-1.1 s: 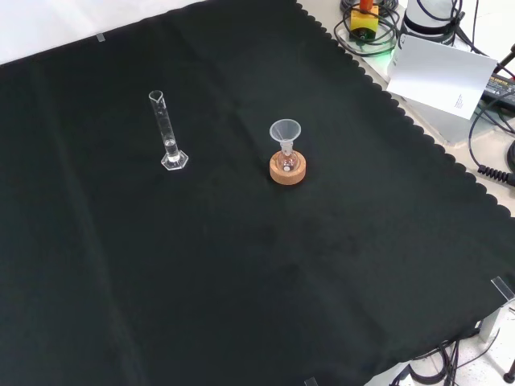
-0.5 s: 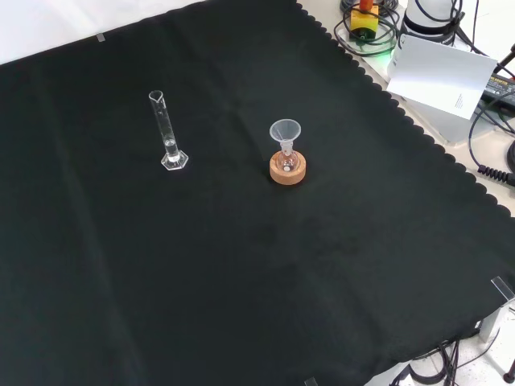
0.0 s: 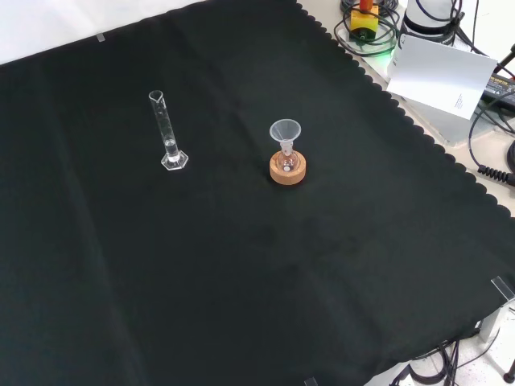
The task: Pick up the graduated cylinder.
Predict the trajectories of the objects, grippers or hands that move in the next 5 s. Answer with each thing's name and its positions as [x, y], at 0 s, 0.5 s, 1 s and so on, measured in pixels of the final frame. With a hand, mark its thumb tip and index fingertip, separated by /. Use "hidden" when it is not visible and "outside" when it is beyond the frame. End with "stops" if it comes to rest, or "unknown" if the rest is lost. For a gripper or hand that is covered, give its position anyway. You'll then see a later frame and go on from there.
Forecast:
robot hand: outside outside [216, 23]/[164, 10] [198, 41]/[146, 31] [187, 62]/[136, 52] [182, 83]/[130, 75] [179, 96]/[128, 90] [181, 107]/[131, 105] [182, 114]/[134, 114] [182, 118]/[134, 120] [182, 123]/[136, 125]

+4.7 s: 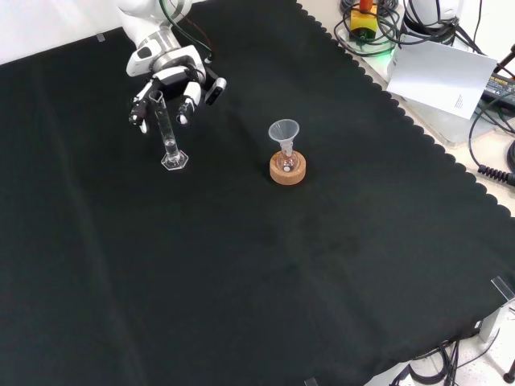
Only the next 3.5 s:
clear glass graduated cylinder: [167, 132] [167, 132] [167, 132] [168, 132] [168, 131] [168, 123] [172, 107] [178, 94]
robot hand: [182, 120]/[134, 121] [181, 124]/[137, 127] [181, 128]/[141, 132] [179, 130]/[145, 134] [178, 130]/[149, 134] [178, 126]/[154, 130] [183, 113]/[159, 116] [189, 101]/[165, 103]

